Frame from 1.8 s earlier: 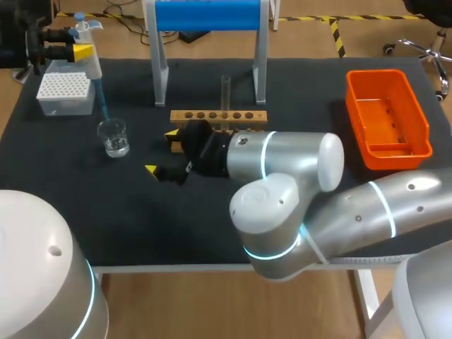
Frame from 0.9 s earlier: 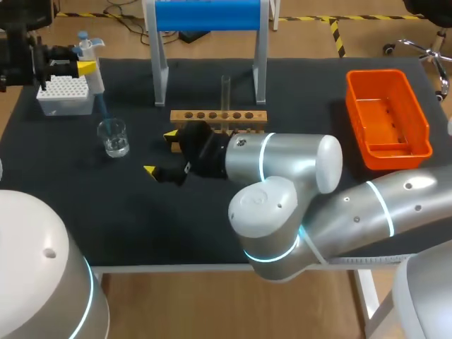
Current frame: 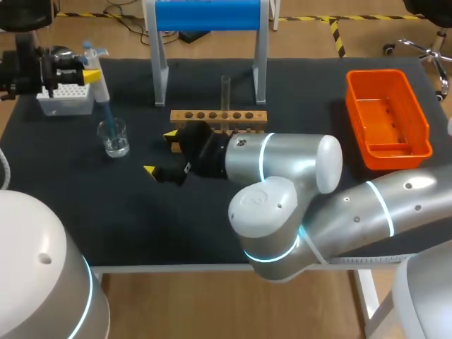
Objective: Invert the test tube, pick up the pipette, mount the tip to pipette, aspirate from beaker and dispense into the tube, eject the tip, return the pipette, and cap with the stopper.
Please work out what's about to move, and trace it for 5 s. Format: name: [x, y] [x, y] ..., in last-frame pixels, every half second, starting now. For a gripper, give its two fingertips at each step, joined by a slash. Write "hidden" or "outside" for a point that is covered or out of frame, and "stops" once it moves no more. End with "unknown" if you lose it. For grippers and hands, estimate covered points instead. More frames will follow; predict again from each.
robot's right gripper: [144, 168]/[162, 140] [144, 168]/[162, 140] [144, 168]/[162, 140] [144, 167]/[162, 138] [147, 153]/[166, 121] [156, 121]/[175, 86] [152, 87]/[168, 53] [140, 66]/[147, 32] [147, 67]/[148, 37] [123, 47]/[122, 23] [96, 38]/[96, 34]

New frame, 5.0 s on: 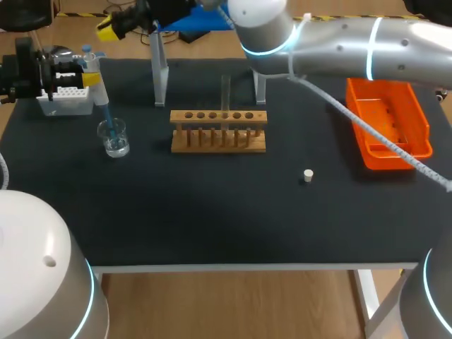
robot's right gripper: [96, 38]/[96, 34] [85, 41]/[85, 40] [82, 43]/[82, 43] [82, 48]/[82, 48] [83, 51]/[83, 51] [79, 41]/[79, 41] [76, 43]/[76, 43] [78, 44]/[78, 44] [79, 46]/[79, 46] [81, 52]/[81, 52] [83, 57]/[83, 57]

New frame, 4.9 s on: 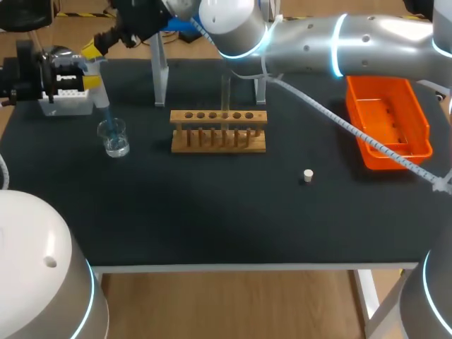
robot's right gripper: [82, 57]/[82, 57] [80, 44]/[80, 42] [128, 40]/[125, 20] [204, 60]/[197, 35] [245, 84]/[240, 59] [241, 100]/[239, 74] [232, 102]/[228, 76] [225, 108]/[219, 83] [226, 109]/[219, 85] [222, 109]/[215, 84] [222, 109]/[215, 84]

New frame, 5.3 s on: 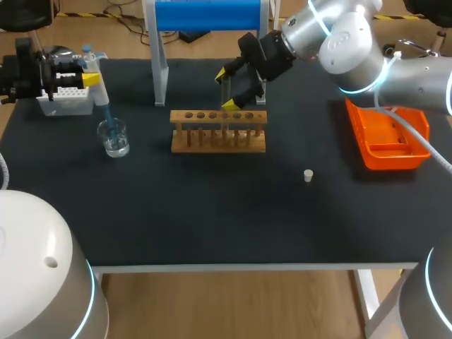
white pipette with blue tip: [98, 88] [97, 84] [98, 68] [124, 41] [162, 20] [206, 13] [223, 14] [223, 14] [223, 14] [224, 15] [225, 17]
robot's left gripper: [98, 68]/[99, 74] [97, 65]/[98, 72] [98, 48]/[100, 54] [115, 8]/[117, 15] outside outside outside outside outside outside outside

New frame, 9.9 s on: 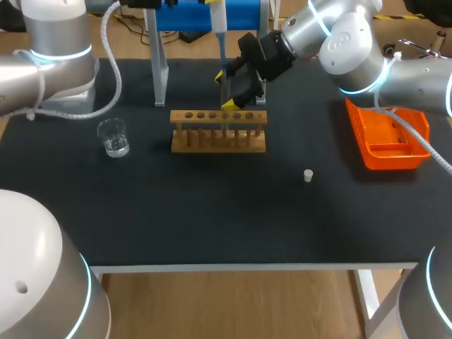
white pipette with blue tip: [220, 24] [218, 28] [220, 30] [220, 32] stops
robot's left gripper: outside outside outside outside/[224, 3] [222, 0]/[223, 5] stops

